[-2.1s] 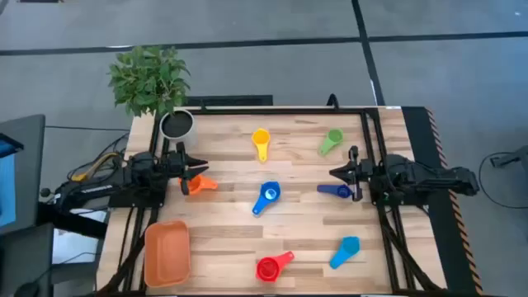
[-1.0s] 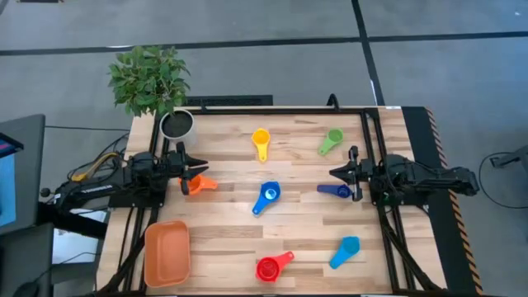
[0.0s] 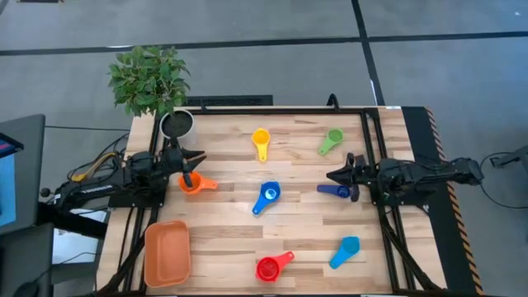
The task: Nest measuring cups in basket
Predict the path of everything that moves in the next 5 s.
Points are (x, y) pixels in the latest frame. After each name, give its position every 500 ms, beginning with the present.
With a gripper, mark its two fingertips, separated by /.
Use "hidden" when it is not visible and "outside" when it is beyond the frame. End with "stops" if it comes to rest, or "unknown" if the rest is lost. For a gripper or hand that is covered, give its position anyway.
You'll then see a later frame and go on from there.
robot's left gripper: (205, 153)/(206, 157) (201, 146)/(203, 150) (190, 132)/(193, 134) (200, 142)/(202, 146) (207, 161)/(208, 165) (211, 176)/(211, 180) (215, 186)/(214, 191) (235, 197)/(235, 204) (262, 221)/(262, 228) (270, 245)/(268, 252) (267, 257)/(265, 264)
robot's right gripper: (326, 176)/(326, 174) (322, 171)/(323, 171) (322, 149)/(326, 147) (312, 141)/(319, 137) (287, 172)/(291, 164) (274, 205)/(275, 197) (265, 205)/(267, 197) (271, 204)/(273, 198) (294, 193)/(298, 188) (310, 187)/(314, 182) (312, 196)/(316, 191)

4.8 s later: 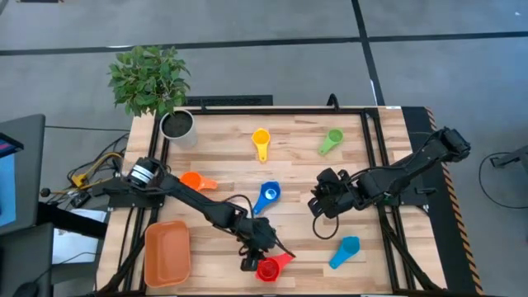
red measuring cup: (272, 266) (271, 266) (262, 257) (243, 233) (208, 181) (204, 180) (200, 179) (197, 179) stops
robot's left gripper: (267, 254)/(266, 261) (266, 254)/(265, 261) (262, 246)/(262, 247) (242, 219)/(242, 219) (205, 167)/(205, 167) (193, 166)/(193, 166) (194, 166)/(194, 168) (194, 170)/(194, 170) (194, 162)/(194, 169) (232, 161)/(233, 168) (260, 172)/(260, 180)
robot's right gripper: (310, 192)/(315, 188) (312, 196)/(316, 192) (312, 194)/(316, 190) (310, 183)/(314, 179) (297, 180)/(302, 176) (291, 178)/(295, 174) (290, 178)/(295, 175) (289, 179)/(294, 176) (289, 180)/(294, 176) (291, 188)/(295, 183) (305, 178)/(310, 174)

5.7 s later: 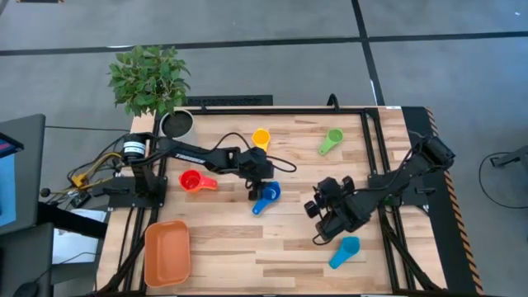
blue measuring cup: (267, 196) (263, 191) (256, 194) (252, 205) (252, 205) (252, 205) (248, 200) (224, 183) (204, 171) (196, 178) (196, 180)
robot's left gripper: (271, 178)/(271, 185) (266, 179)/(266, 180) (255, 179)/(255, 180) (250, 185)/(251, 190) (260, 184)/(257, 191) (258, 187)/(255, 193) (255, 187)/(254, 187) (230, 169)/(230, 169) (192, 163)/(192, 163) (186, 172)/(186, 172) (184, 172)/(187, 174)
robot's right gripper: (312, 185)/(317, 182) (301, 188)/(307, 185) (301, 189)/(306, 186) (302, 192)/(307, 188) (300, 194)/(305, 191) (300, 194)/(305, 190) (301, 193)/(306, 190) (301, 194)/(306, 190) (300, 187)/(305, 184) stops

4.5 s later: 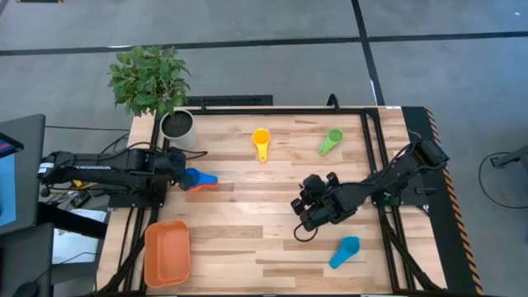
yellow measuring cup: (261, 143) (261, 143) (261, 143) (261, 143) (261, 143) (261, 143) (261, 143) (261, 142) (257, 152) (253, 173) (249, 183)
robot's left gripper: (186, 172)/(186, 172) (184, 172)/(187, 174) (202, 165)/(205, 169) (229, 161)/(231, 167) (244, 156)/(246, 162) (235, 162)/(237, 168) (227, 165)/(229, 171) (227, 166)/(229, 172) (226, 169)/(228, 175) (240, 171)/(240, 178) (248, 173)/(247, 179)
robot's right gripper: (299, 184)/(304, 180) (299, 183)/(304, 180) (298, 186)/(303, 182) (313, 186)/(318, 182) (303, 165)/(311, 160) (266, 153)/(275, 148) (258, 159)/(266, 157) (256, 157)/(261, 155) (258, 162)/(258, 162) (260, 193)/(260, 193) (259, 200)/(259, 200)

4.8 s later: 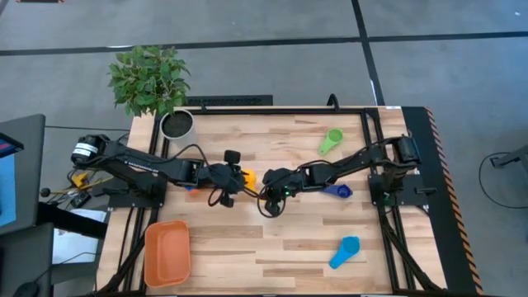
yellow measuring cup: (250, 182) (248, 184) (227, 181) (207, 179) (198, 179) stops
green measuring cup: (332, 140) (332, 140) (332, 140) (332, 140) (332, 140) (332, 140) (332, 140) hidden (331, 141) (329, 142) (311, 152)
robot's left gripper: (249, 175)/(248, 181) (248, 173)/(247, 175) (220, 167)/(220, 167) (190, 166)/(190, 166) (184, 173)/(184, 173) (183, 174)/(187, 178) (207, 170)/(210, 175) (230, 177)/(232, 183) stops
robot's right gripper: (259, 199)/(259, 199) (258, 201)/(259, 201) (257, 187)/(261, 182) (257, 190)/(263, 182) (257, 190)/(263, 182) (257, 190)/(263, 182) (284, 176)/(292, 169) (334, 141)/(342, 139) (340, 136)/(346, 135) (339, 134)/(344, 133) (316, 138)/(319, 136)

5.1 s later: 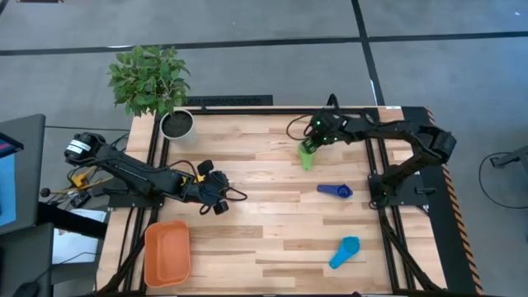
green measuring cup: (306, 154) (305, 153) (305, 151) (305, 152) (300, 158) (283, 168) (261, 178) (252, 180) (252, 179) (248, 180) (242, 178)
robot's left gripper: (230, 180)/(232, 187) (230, 180)/(232, 187) (230, 179)/(232, 185) (230, 178)/(232, 184) (230, 177)/(232, 183) (241, 175)/(243, 181) (249, 175)/(250, 181) (246, 170)/(248, 176) (244, 169)/(245, 170) (245, 168)/(245, 169) (229, 166)/(230, 169)
robot's right gripper: (310, 139)/(313, 137) (307, 150)/(313, 147) (305, 150)/(314, 144) (298, 153)/(304, 146) (299, 152)/(299, 151) (270, 163)/(270, 162) (249, 172)/(249, 172) (250, 172)/(250, 171) (247, 175)/(248, 174) (247, 171)/(248, 170) (241, 169)/(241, 169)

